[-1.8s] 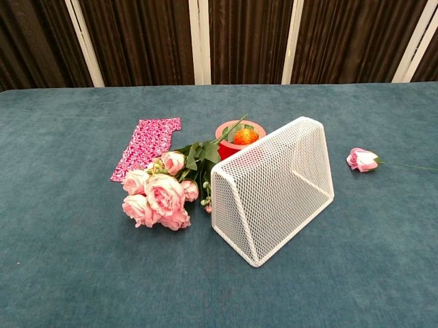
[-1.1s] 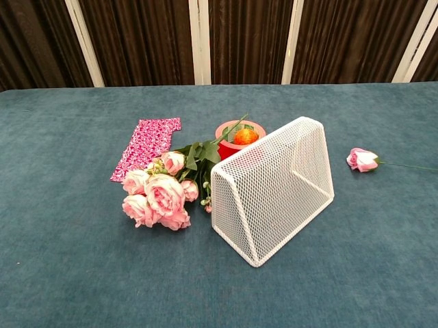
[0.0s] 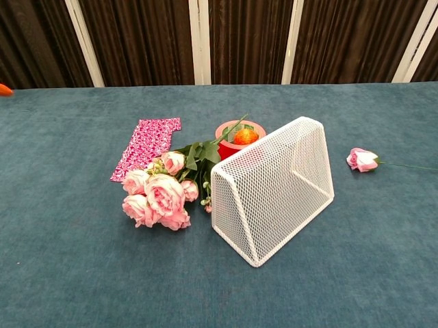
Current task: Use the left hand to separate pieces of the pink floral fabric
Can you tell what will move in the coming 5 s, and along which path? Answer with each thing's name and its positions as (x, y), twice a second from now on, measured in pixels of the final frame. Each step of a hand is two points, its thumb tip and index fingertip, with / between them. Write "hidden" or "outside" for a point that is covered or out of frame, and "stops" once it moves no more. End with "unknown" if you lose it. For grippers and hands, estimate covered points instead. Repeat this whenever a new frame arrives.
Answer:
pink floral fabric piece: (135, 172) (135, 172) (135, 172) (135, 172) (135, 171) (132, 172) (126, 179) (121, 195) (109, 213) (106, 217) (105, 219)
left robot hand: (0, 111)/(13, 94) (36, 142)/(83, 127) (66, 159)/(106, 146) (93, 173)/(126, 163) (107, 179)/(137, 168) (107, 185)/(138, 169) (98, 194)/(133, 177) (89, 211)/(129, 193) (70, 229)/(115, 213) (70, 203)/(114, 190) (85, 176)/(123, 164)

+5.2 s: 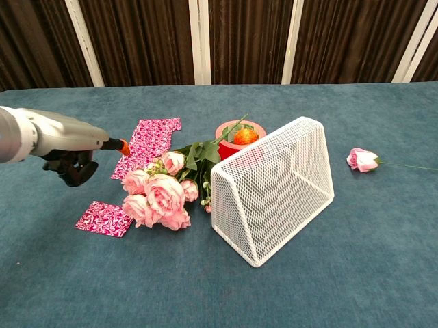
pink floral fabric piece: (136, 169) (136, 169) (136, 169) (125, 168) (98, 167) (87, 167) (87, 167) (86, 167) (74, 167) (48, 168) (33, 169)
left robot hand: (96, 165)/(129, 154) (112, 174)/(140, 165) (109, 178)/(136, 169) (94, 183)/(121, 172) (59, 185)/(88, 173) (27, 178)/(58, 169) (27, 165)/(61, 155) (48, 178)/(81, 167) (44, 184)/(78, 172) (16, 186)/(50, 173) (15, 179)/(54, 156)

